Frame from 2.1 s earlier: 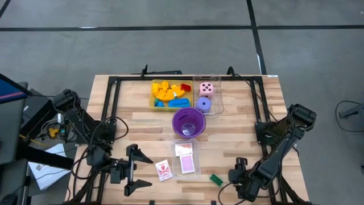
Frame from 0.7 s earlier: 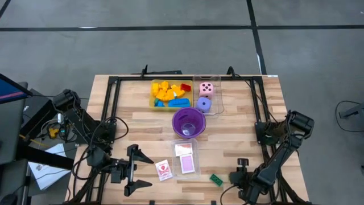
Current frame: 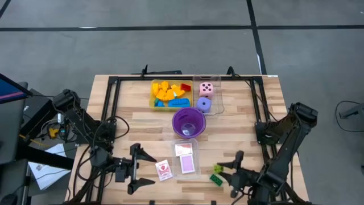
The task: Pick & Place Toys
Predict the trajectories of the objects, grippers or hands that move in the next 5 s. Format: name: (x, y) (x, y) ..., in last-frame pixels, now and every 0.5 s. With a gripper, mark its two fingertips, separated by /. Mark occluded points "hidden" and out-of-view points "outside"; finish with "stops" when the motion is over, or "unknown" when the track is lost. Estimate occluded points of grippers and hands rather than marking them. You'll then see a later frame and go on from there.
lime green toy brick: (218, 169) (203, 151) (192, 148) (189, 148) (188, 145) (187, 143) (189, 141) (178, 131) (167, 122) (159, 104) (159, 90)
robot's left gripper: (156, 162)/(155, 183) (165, 146)/(165, 167) (178, 140)/(178, 157) (187, 140)/(188, 156) (190, 134)/(193, 148) (191, 139)/(192, 144) (191, 139)/(192, 143) (180, 139)/(181, 143) (166, 124)/(168, 128) (160, 100)/(162, 103) (160, 87)/(161, 90)
robot's right gripper: (216, 171)/(217, 164) (202, 149)/(204, 143) (191, 149)/(193, 144) (189, 148)/(191, 144) (188, 146)/(190, 142) (188, 146)/(190, 141) (188, 155)/(193, 144) (204, 165)/(212, 154) outside/(219, 190) (212, 204)/(209, 187) (209, 204)/(209, 187)

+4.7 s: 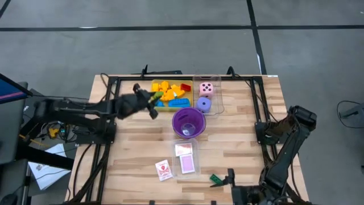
lime green toy brick: (158, 95) (160, 86) (171, 94) (172, 93) (172, 92) (172, 95) stops
robot's left gripper: (159, 93)/(161, 96) (161, 85)/(163, 87) (173, 93)/(174, 96) (174, 93)/(175, 95) (173, 92)/(174, 94) (174, 88)/(176, 92) (176, 88)/(179, 96) (177, 89)/(180, 98) (174, 100)/(174, 113) stops
robot's right gripper: outside/(210, 188) (207, 201)/(208, 184) (204, 199)/(205, 183) (204, 198)/(205, 181) (204, 197)/(205, 181) (204, 198)/(205, 182) (204, 199)/(205, 183) (204, 196)/(206, 180) (209, 181)/(215, 169) (211, 179)/(219, 170) (214, 185)/(221, 176)

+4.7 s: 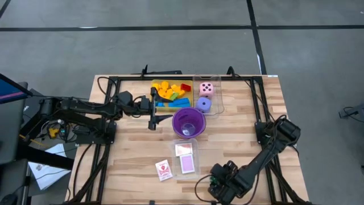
dark green toy brick: (216, 180) hidden hidden hidden hidden (215, 182) (205, 175) (195, 168) (191, 166) (189, 166) (187, 166)
robot's left gripper: (174, 102)/(173, 115) (174, 102)/(173, 115) (174, 102)/(173, 115) (174, 102)/(173, 115) (174, 102)/(173, 115) (174, 107)/(173, 120) (173, 133)/(168, 147) (175, 145)/(173, 158) (187, 155)/(186, 166) (187, 158)/(185, 170) (188, 157)/(186, 169)
robot's right gripper: (211, 181)/(218, 172) (216, 186)/(223, 176) (218, 184)/(224, 176) (219, 184)/(222, 179) (220, 185)/(223, 180) (218, 185)/(221, 180) (210, 174)/(212, 168) (198, 168)/(199, 161) (194, 163)/(195, 157) (191, 164)/(192, 159) (190, 164)/(191, 158)

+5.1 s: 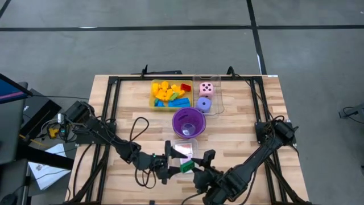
dark green toy brick: (187, 166) (187, 165) (187, 164) (186, 160) (173, 140) (156, 113) (155, 98) (161, 93) (163, 95) (162, 98) (162, 98)
robot's left gripper: (188, 157)/(186, 169) (188, 161)/(186, 172) (188, 163)/(187, 170) (188, 158)/(187, 164) (176, 137)/(177, 143) (155, 111)/(158, 116) (154, 93)/(157, 97) (162, 89)/(164, 93) (165, 91)/(167, 95) (164, 90)/(168, 95) (168, 98)/(171, 106)
robot's right gripper: (190, 164)/(191, 158) (190, 163)/(191, 157) (189, 163)/(191, 157) (189, 164)/(191, 156) (195, 165)/(198, 155) (200, 168)/(204, 157) (203, 173)/(208, 162) (204, 176)/(209, 165) stops

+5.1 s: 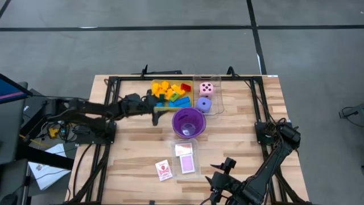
red and white playing card box: (164, 170) (164, 170) (164, 170) (164, 170) (161, 167) (156, 162) (151, 157) (150, 156) (150, 156) (150, 156) hidden
robot's left gripper: (168, 100)/(170, 109) (165, 124)/(164, 140) (157, 155)/(153, 172) (164, 163)/(164, 180) (165, 162)/(167, 179) (161, 159)/(164, 174) (151, 149)/(155, 163) (150, 150)/(147, 166) (154, 147)/(145, 161) (154, 151)/(142, 159) (154, 150)/(142, 159)

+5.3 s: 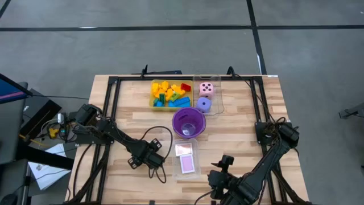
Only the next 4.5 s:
red and white playing card box: hidden (156, 161) (157, 166) (157, 172) (158, 176) (160, 177) (161, 178) (171, 184) (183, 175) (185, 159)
robot's left gripper: (151, 150)/(142, 158) (151, 150)/(145, 161) (158, 161)/(152, 173) (159, 167)/(152, 179) (161, 172)/(152, 184) (165, 174)/(155, 186) (166, 174)/(156, 185) (163, 170)/(153, 182) (158, 146)/(154, 159) (165, 120)/(167, 133)
robot's right gripper: (208, 174)/(211, 163) (208, 175)/(212, 164) (197, 187)/(198, 175) (174, 183)/(173, 172) (166, 184)/(163, 171) (165, 184)/(162, 172) (164, 182)/(162, 174) (169, 181)/(168, 178) (187, 179)/(186, 176) (187, 161)/(187, 158)

